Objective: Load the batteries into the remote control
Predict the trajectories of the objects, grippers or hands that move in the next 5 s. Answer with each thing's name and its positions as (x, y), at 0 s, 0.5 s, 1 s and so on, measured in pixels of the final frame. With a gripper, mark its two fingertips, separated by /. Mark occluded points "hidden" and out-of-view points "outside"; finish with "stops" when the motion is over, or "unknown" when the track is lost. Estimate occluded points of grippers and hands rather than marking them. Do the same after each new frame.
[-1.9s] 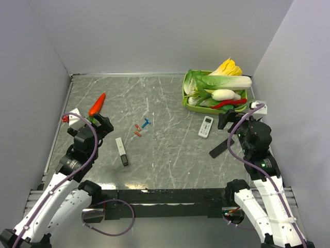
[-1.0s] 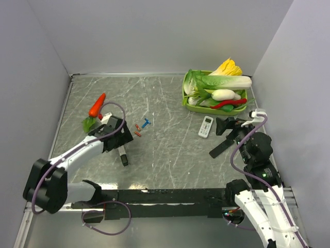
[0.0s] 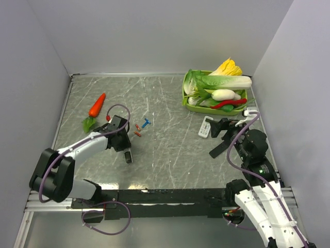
slim white remote control: (126, 149) (146, 125) (157, 124) (161, 129) (161, 128) (165, 125) (166, 122) (167, 120) (157, 113) (159, 115) (161, 119)
robot's left gripper: (125, 148)/(130, 146) (146, 121)/(150, 121) (159, 123)/(160, 124) (163, 127)/(163, 129) (161, 124)/(164, 130) (152, 118)/(162, 126) (157, 123)/(169, 131) (166, 127)/(168, 129) (154, 120)/(158, 121) (155, 121)/(158, 123) (158, 126)/(161, 127)
robot's right gripper: (210, 120)/(228, 119) (183, 129)/(192, 120) (167, 131)/(169, 124) (162, 125)/(161, 118) (160, 119)/(161, 118) (172, 113)/(175, 116) (175, 111)/(177, 115) (175, 112)/(176, 116) (172, 112)/(182, 117) (172, 129)/(180, 108) (169, 127)/(172, 109)

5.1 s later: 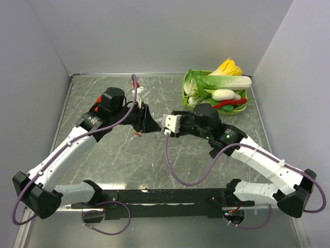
slim white remote control: (162, 120) (157, 125) (151, 123) (147, 123) (147, 124) (147, 124) (146, 125) (146, 125) (148, 126) stops
white battery cover: hidden (157, 125) (151, 122) (148, 123) (148, 123) (148, 123) (147, 124) (147, 124) (148, 125) stops
robot's left gripper: (158, 126)/(161, 128) (139, 115)/(147, 123) (141, 117)/(144, 131) (145, 119)/(144, 130) (148, 122)/(146, 128) (147, 122)/(146, 127) (146, 123)/(145, 128) stops
robot's right gripper: (170, 124)/(171, 114) (162, 131)/(164, 125) (150, 133)/(151, 127) (148, 135)/(149, 130) (148, 136)/(149, 130) (148, 135)/(148, 130) (149, 138)/(151, 124) (151, 136)/(153, 125) (153, 135)/(154, 130) stops

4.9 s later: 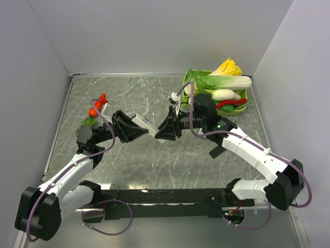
slim white remote control: (150, 128) (150, 127) (152, 125) (152, 129) (154, 142) (154, 150) (153, 152) stops
white battery cover: (150, 128) (150, 126) (152, 125) (152, 129) (155, 141) (154, 150) (153, 152) stops
robot's left gripper: (147, 126)/(148, 130) (147, 125)/(147, 128) (147, 126)/(147, 126) (146, 125)/(146, 126) (120, 123)/(133, 123) (96, 120)/(114, 117) (90, 122)/(108, 118) stops
robot's right gripper: (155, 136)/(156, 131) (154, 134)/(156, 128) (157, 132)/(158, 127) (157, 135)/(158, 130) (161, 142)/(163, 138) (158, 157)/(160, 153) (158, 158)/(162, 148) (155, 157)/(159, 147) (156, 155)/(158, 148) (156, 155)/(158, 150) (158, 158)/(159, 153)

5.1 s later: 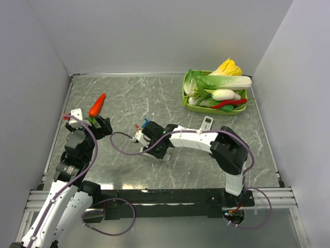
white battery cover: (155, 153) (156, 154) (156, 155) (156, 155) (155, 155) (163, 146) (168, 143) (172, 143) stops
robot's left gripper: (89, 122)/(108, 118) (90, 122)/(108, 118) (91, 122)/(109, 118) (91, 123)/(109, 118) (91, 123)/(110, 118) (91, 123)/(110, 119) (92, 123)/(110, 119) (92, 123)/(110, 119) (99, 127)/(116, 122) (102, 135)/(117, 127) (103, 139)/(118, 131)
robot's right gripper: (158, 158)/(159, 153) (159, 159)/(161, 153) (163, 162)/(164, 157) (162, 160)/(164, 155) (160, 160)/(161, 154) (164, 155)/(166, 150) (176, 147)/(181, 143) (172, 154)/(180, 145) (159, 151)/(166, 141) (143, 135)/(148, 129) (136, 136)/(141, 130)

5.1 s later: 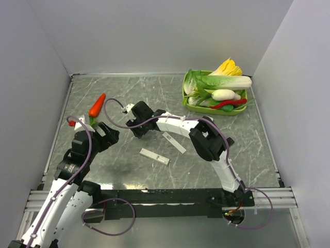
red battery: hidden hidden hidden (158, 144) (168, 152) (168, 153) (166, 156) (164, 158) (164, 158) (164, 157) (164, 154)
robot's left gripper: (103, 139)/(118, 131) (104, 139)/(118, 132) (109, 137)/(122, 129) (124, 144)/(136, 136) (136, 151)/(145, 149) (139, 152)/(144, 151) stops
robot's right gripper: (135, 136)/(140, 131) (139, 136)/(139, 135) (145, 140)/(145, 140) (163, 147)/(163, 147) (172, 155)/(172, 155) (170, 153)/(170, 153) (168, 157)/(168, 157) (168, 159)/(168, 159) (168, 160)/(168, 160) (167, 159)/(168, 158) (167, 156)/(168, 155)

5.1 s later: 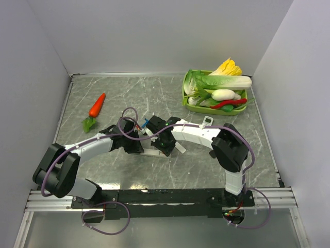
robot's left gripper: (141, 152)/(143, 151) (140, 152)/(143, 151) (132, 148)/(144, 145) (115, 143)/(129, 135) (108, 142)/(121, 133) (108, 143)/(121, 133) (108, 143)/(121, 134) (108, 144)/(121, 134) (111, 144)/(124, 135) (123, 151)/(136, 144) (135, 153)/(143, 150)
robot's right gripper: (167, 156)/(168, 154) (168, 153)/(169, 152) (166, 151)/(166, 149) (170, 150)/(170, 149) (168, 149)/(168, 148) (170, 151)/(170, 149) (167, 150)/(167, 148) (167, 149)/(168, 144) (168, 151)/(170, 145) (171, 148)/(175, 146) (168, 144)/(171, 143)

